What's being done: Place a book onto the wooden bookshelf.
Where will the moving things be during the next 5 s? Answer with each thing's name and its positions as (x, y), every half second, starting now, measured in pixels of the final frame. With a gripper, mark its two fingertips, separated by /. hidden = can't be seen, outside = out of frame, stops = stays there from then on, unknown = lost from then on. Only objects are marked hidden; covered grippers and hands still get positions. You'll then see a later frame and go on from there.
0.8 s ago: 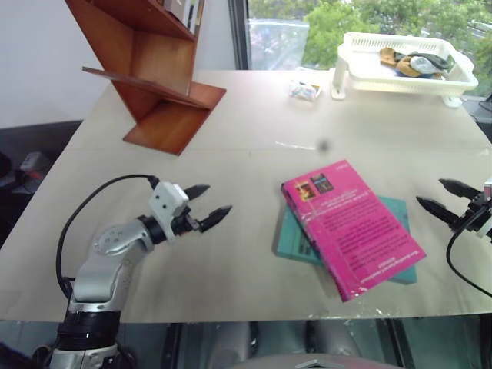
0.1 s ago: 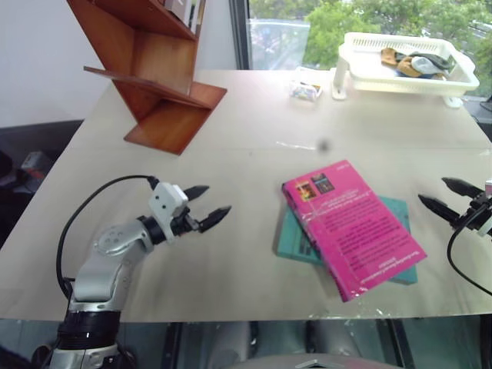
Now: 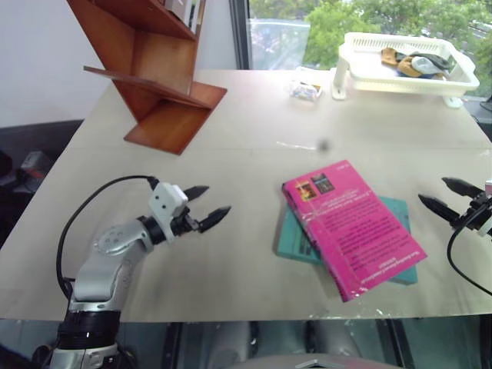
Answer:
pink book: (347, 224) (347, 224) (332, 220) (316, 217) (306, 215) (306, 215) (308, 216) (316, 219) (317, 207) (311, 185) (307, 201)
teal book: (346, 231) (346, 231) (346, 231) (346, 231) (346, 231) (346, 231) (347, 231) (352, 233) (349, 223) (343, 206) (342, 218)
left gripper: (209, 187)/(231, 207) (208, 184)/(218, 214) (205, 188)/(209, 222) (203, 191)/(200, 230) (201, 195)/(197, 234) (218, 199)/(220, 226) (255, 211)/(263, 215) (275, 222)/(283, 214) (280, 217)/(288, 205) (276, 203)/(282, 192) (274, 219)/(281, 209)
right gripper: (441, 178)/(418, 194) (445, 186)/(421, 203) (415, 193)/(395, 216) (384, 200)/(369, 228) (374, 204)/(360, 235) (413, 208)/(399, 241) (459, 219)/(453, 260) (460, 219)/(454, 262) (459, 215)/(451, 256) (455, 206)/(446, 245) (454, 209)/(444, 245)

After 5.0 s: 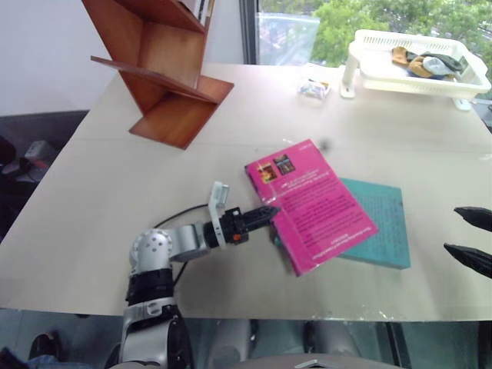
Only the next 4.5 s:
pink book: (307, 201) (303, 203) (302, 201) (294, 175) (284, 102) (257, 43) (195, 50) (163, 55) (153, 57) (153, 60)
left gripper: (274, 219)/(281, 209) (271, 218)/(276, 204) (266, 212)/(271, 202) (257, 190)/(261, 181) (244, 119)/(241, 100) (218, 58)/(211, 31) (165, 56)/(160, 33) (136, 59)/(132, 38) (110, 56)/(106, 31) (83, 37)/(78, 8)

